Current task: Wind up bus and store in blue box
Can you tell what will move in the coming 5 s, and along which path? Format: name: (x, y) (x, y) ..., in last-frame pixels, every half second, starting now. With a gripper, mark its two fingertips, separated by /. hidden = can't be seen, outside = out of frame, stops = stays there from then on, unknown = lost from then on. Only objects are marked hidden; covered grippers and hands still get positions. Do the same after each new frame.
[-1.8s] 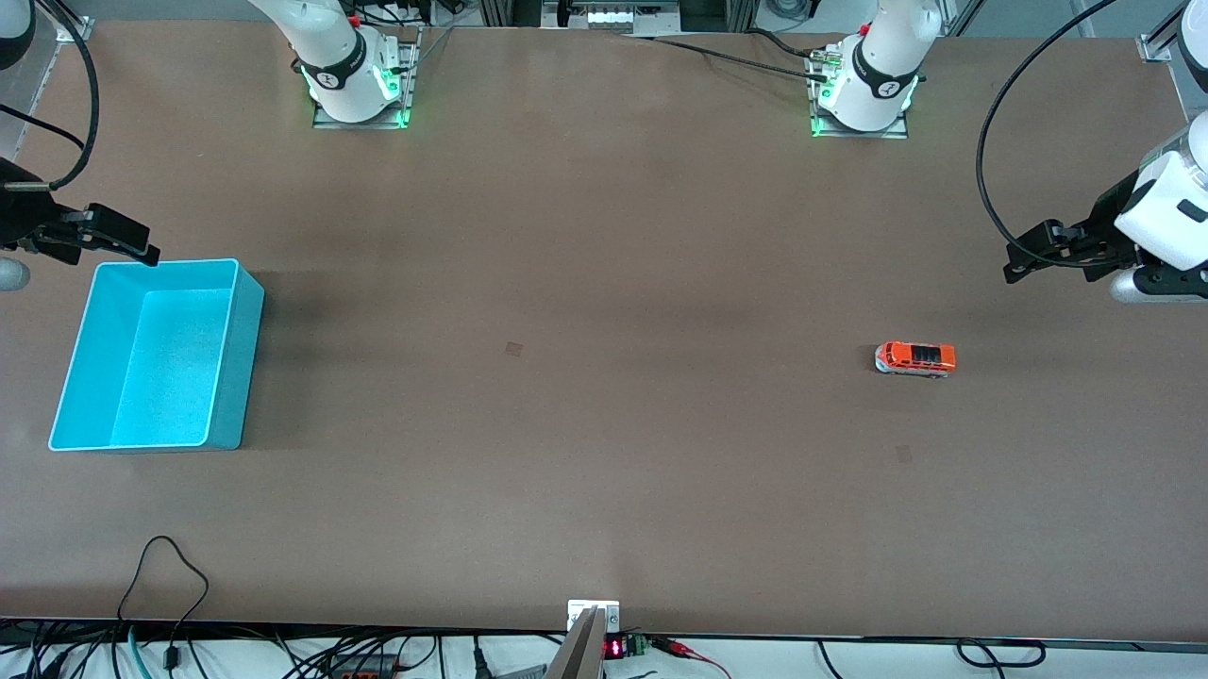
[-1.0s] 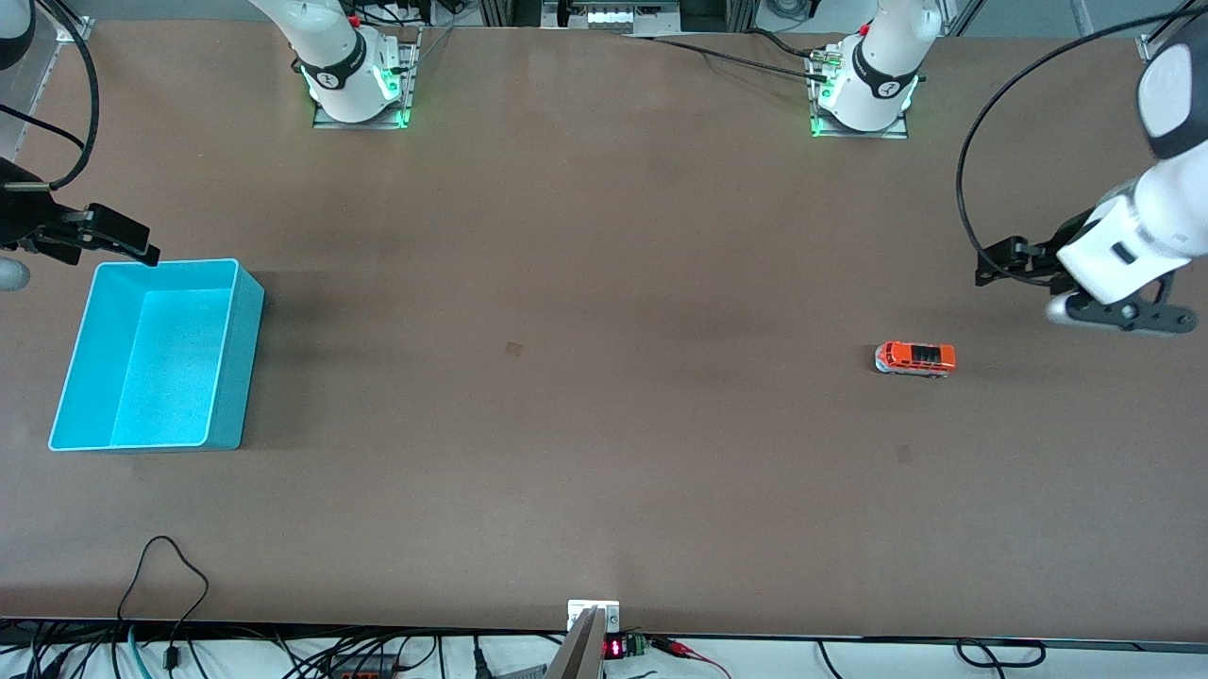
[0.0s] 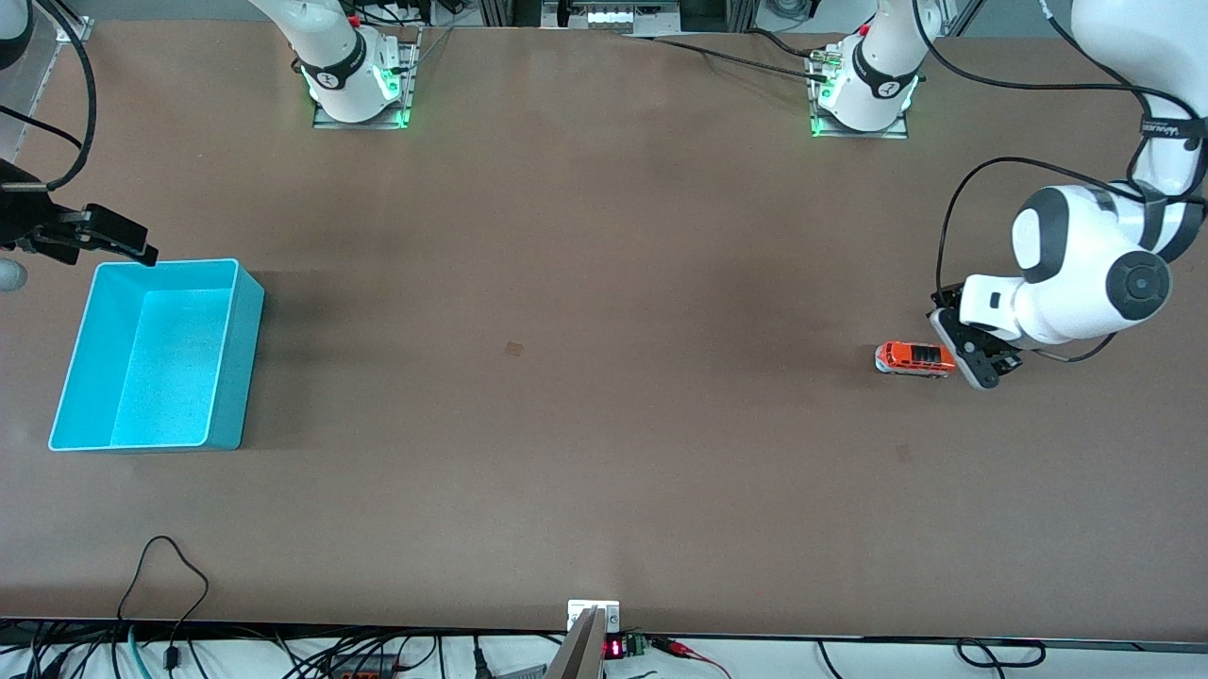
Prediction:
orange toy bus: (915, 358) (915, 358) (915, 358) (915, 358) (915, 358) (915, 357) (917, 356) (932, 355) (954, 351) (986, 346) (973, 344)
robot's left gripper: (932, 315)/(961, 360) (932, 333)/(942, 382) (928, 325)/(931, 373) (926, 330)/(929, 375) (914, 332)/(916, 373) (912, 342)/(914, 368) (914, 341)/(916, 368) (913, 341)/(917, 368) (950, 338)/(957, 364) (987, 333)/(993, 359) (987, 321)/(990, 361)

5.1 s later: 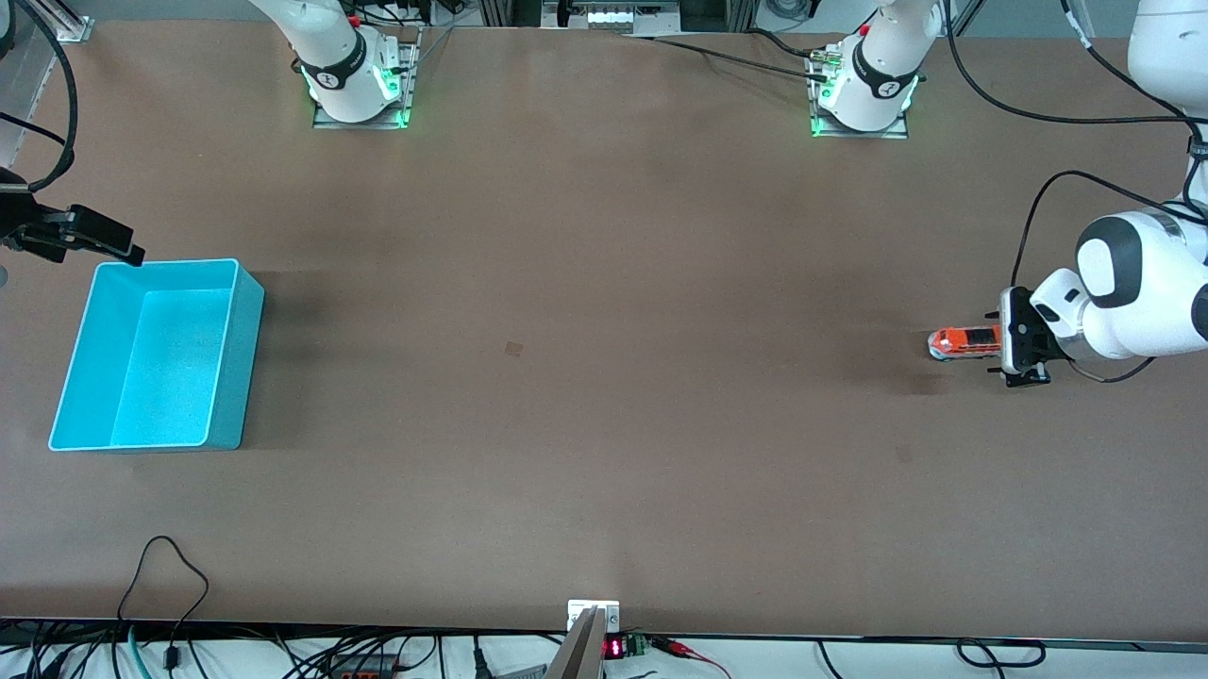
orange toy bus: (966, 343) (843, 350) (719, 356) (595, 362) (472, 367) (399, 372) (389, 373) stops
robot's left gripper: (988, 319)/(990, 367) (971, 321)/(967, 374) (928, 342)/(927, 397) (911, 368)/(940, 424) (947, 395)/(1008, 428) (1006, 383)/(1072, 399) (1042, 327)/(1109, 329) (1029, 306)/(1097, 305) (1029, 287)/(1100, 287) stops
robot's right gripper: (66, 256)/(137, 259) (66, 256)/(138, 259) (67, 256)/(138, 259) (90, 269)/(158, 272) (128, 248)/(193, 249) (154, 236)/(215, 230) (171, 252)/(224, 220) (229, 300)/(269, 254) (322, 333)/(345, 283) (358, 365)/(372, 317) (368, 386)/(376, 339)

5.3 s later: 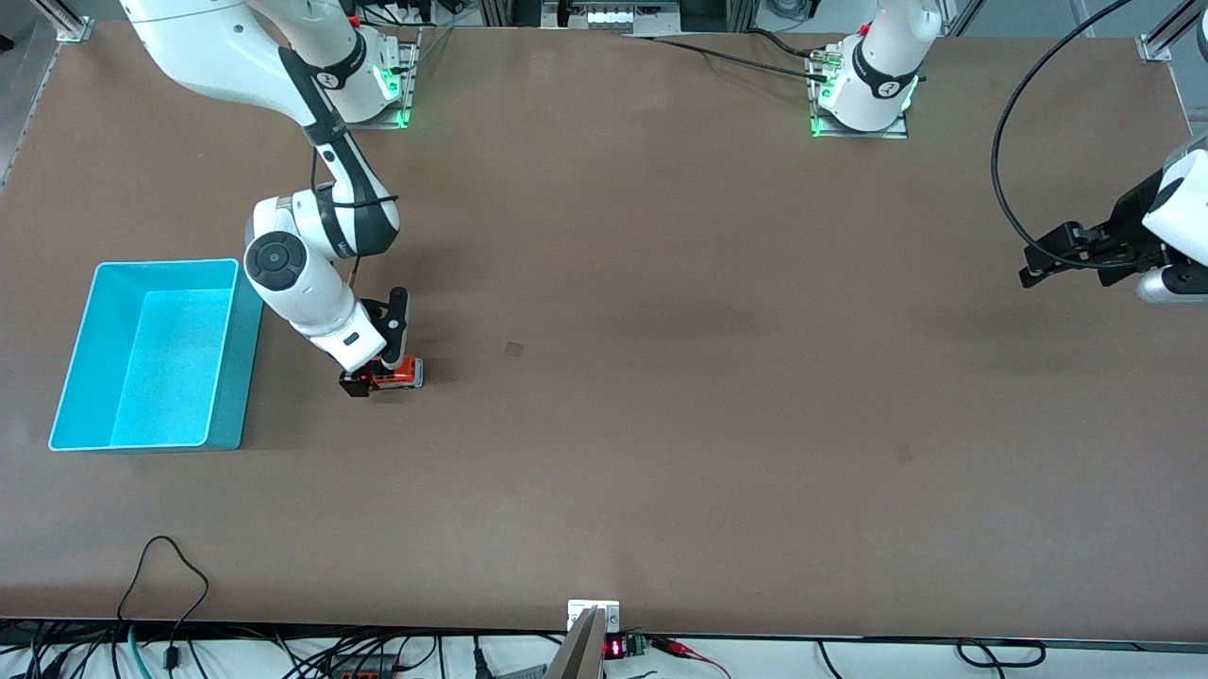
orange toy bus: (385, 373) (385, 373) (381, 376) (336, 379) (229, 367) (164, 352) (158, 355) (166, 370) (172, 371) (177, 364) (182, 353)
robot's right gripper: (371, 388)/(378, 341) (373, 392)/(380, 347) (372, 388)/(376, 362) (315, 392)/(332, 366) (209, 364)/(236, 349) (140, 344)/(170, 338) (147, 348)/(176, 348) (152, 366)/(181, 366) (158, 366)/(187, 366) (161, 366)/(189, 366) (167, 346)/(194, 346)

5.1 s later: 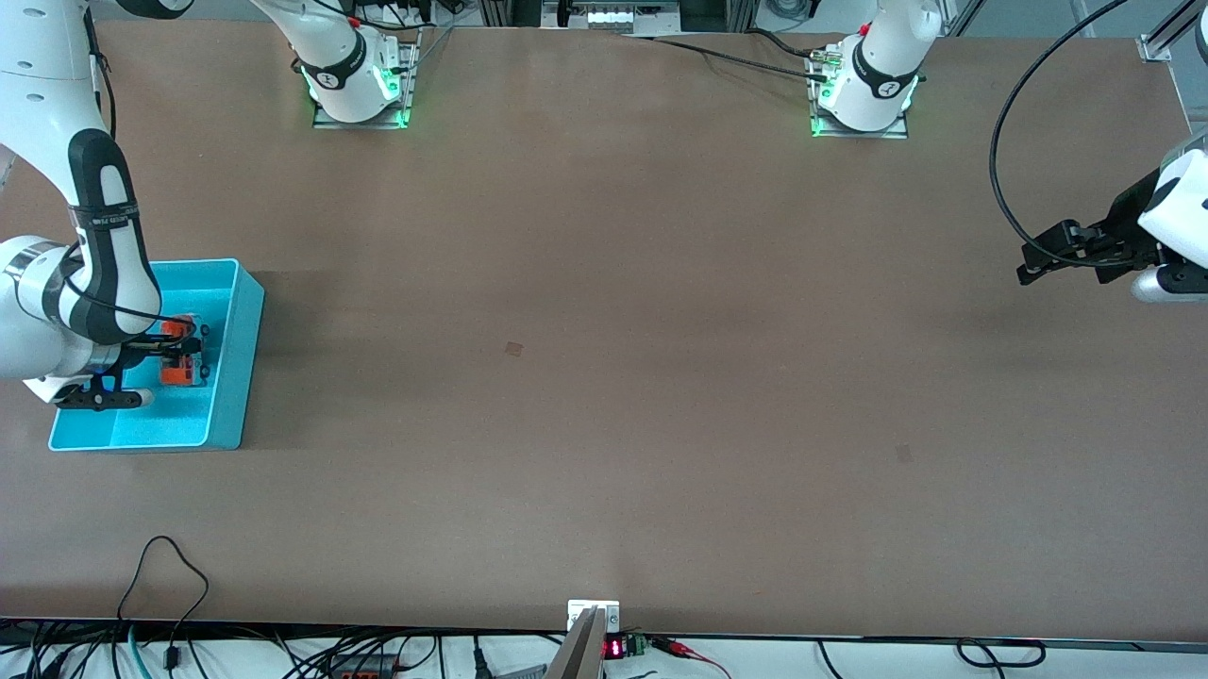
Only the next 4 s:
robot's right gripper: (168, 345)/(195, 345) (170, 344)/(198, 344) (166, 344)/(204, 344) (150, 352)/(200, 351) (96, 330)/(155, 326) (107, 289)/(171, 277) (118, 280)/(184, 266) (91, 292)/(166, 274) (100, 276)/(175, 271)

